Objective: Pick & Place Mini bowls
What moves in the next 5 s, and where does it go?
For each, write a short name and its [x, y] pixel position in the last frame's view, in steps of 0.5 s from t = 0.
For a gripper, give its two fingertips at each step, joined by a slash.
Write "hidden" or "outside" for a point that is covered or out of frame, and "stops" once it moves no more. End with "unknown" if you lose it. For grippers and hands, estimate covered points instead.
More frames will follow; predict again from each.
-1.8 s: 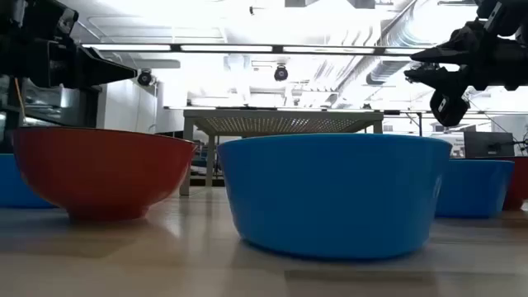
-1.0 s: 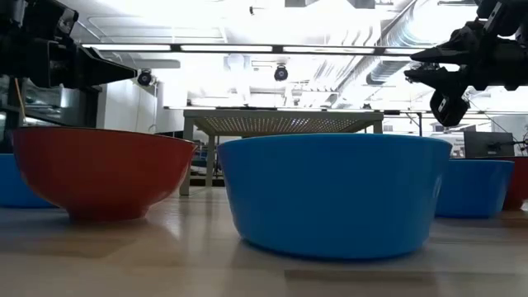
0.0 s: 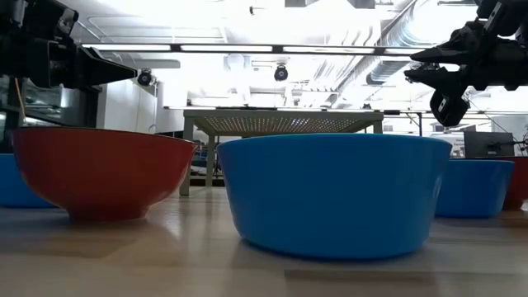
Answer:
robot's right gripper: [410, 61]/[406, 74] [410, 62]/[406, 74] [410, 62]/[406, 74] [410, 62]/[406, 74] [410, 61]/[406, 74] [410, 61]/[406, 74] [410, 61]/[406, 74] [410, 61]/[406, 74] [409, 60]/[405, 73] [407, 63]/[403, 74] [405, 82]/[408, 87]

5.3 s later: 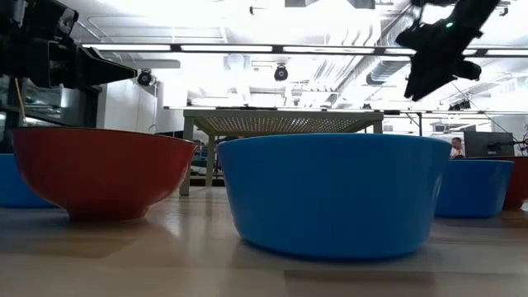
blue plastic bowl: hidden hidden hidden hidden hidden hidden hidden [375, 90] [343, 87] [330, 98] [327, 100]
robot's right gripper: [406, 100]/[413, 102] [428, 138]/[444, 139] [435, 166]/[456, 166] [445, 179]/[462, 179] [452, 179]/[455, 179] [446, 166]/[446, 166] [427, 121]/[427, 121] [395, 89]/[395, 89] [360, 91]/[360, 91] [351, 103]/[351, 103] [348, 103]/[348, 103]

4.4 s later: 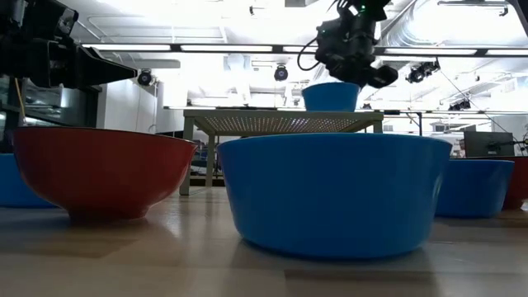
blue plastic bowl: [331, 98] [327, 99] [324, 100] [323, 101] stops
robot's right gripper: [352, 102]/[352, 103] [349, 104]/[349, 104] [347, 103]/[347, 103] [347, 103]/[347, 103] [345, 103]/[345, 103] [346, 103]/[346, 103] [345, 103]/[345, 103] [345, 109]/[345, 109] [343, 108]/[345, 109] [338, 103]/[347, 109] [337, 94]/[350, 102]

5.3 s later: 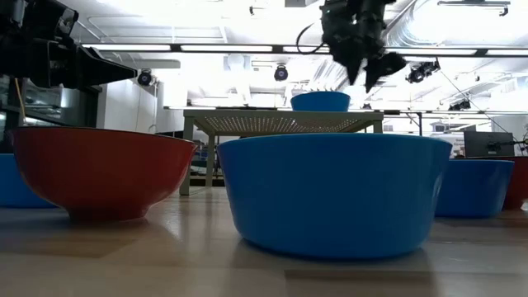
robot's right gripper: [355, 86]/[368, 93] [401, 83]/[416, 88] [468, 104]/[487, 108] [497, 136]/[521, 139] [487, 140]/[511, 144] [465, 141]/[470, 148] [465, 157]/[455, 162] [460, 158]/[443, 164] [464, 166]/[450, 171] [459, 168]/[453, 170] [457, 167]/[451, 169]

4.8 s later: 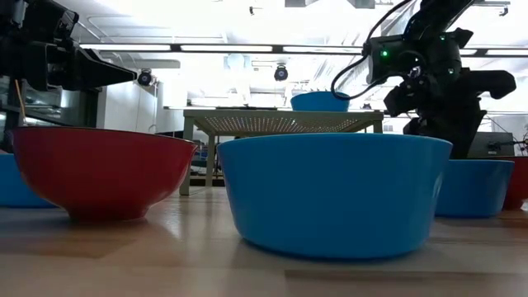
red bowl with patterned interior: [507, 181] [504, 181] [500, 180] [494, 160] [469, 85] [399, 30] [347, 23] [311, 30] [289, 35] [287, 37] [285, 38]
blue plastic bowl: [459, 188] [442, 189] [426, 189] stops
robot's right gripper: [458, 167]/[453, 169] [458, 172]/[452, 174] [460, 171]/[460, 171] [464, 156]/[464, 156] [449, 89]/[449, 89] [387, 34]/[387, 34] [340, 40]/[340, 40] [312, 47]/[312, 48] [295, 49]/[295, 49] stops

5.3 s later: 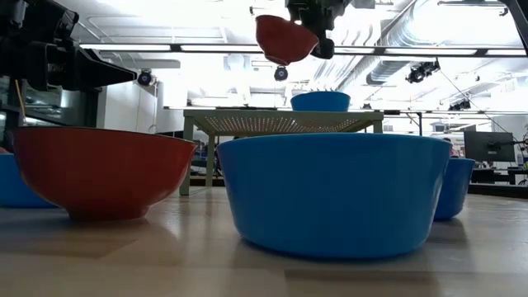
red bowl with patterned interior: [285, 40] [284, 44] [284, 45] [271, 43] [266, 47] [266, 56] [267, 60] [266, 59] [264, 60] [262, 62] [259, 61]
robot's left gripper: [136, 77]/[133, 78] [138, 73]/[136, 73] [138, 70]/[136, 68] [138, 51]/[141, 44] [165, 29]/[174, 31] [211, 22]/[221, 30] [231, 35]/[243, 40] [235, 50]/[248, 52] [239, 57]/[248, 57] [241, 57]/[241, 57] [242, 57]/[247, 56]
robot's right gripper: [293, 48]/[293, 48] [294, 51]/[294, 51] [294, 52]/[294, 52] [283, 48]/[283, 48] [275, 44]/[275, 44] [278, 53]/[278, 53] [279, 51]/[279, 51] [276, 49]/[276, 49] [274, 48]/[274, 48] [272, 46]/[272, 46] [267, 39]/[267, 39]

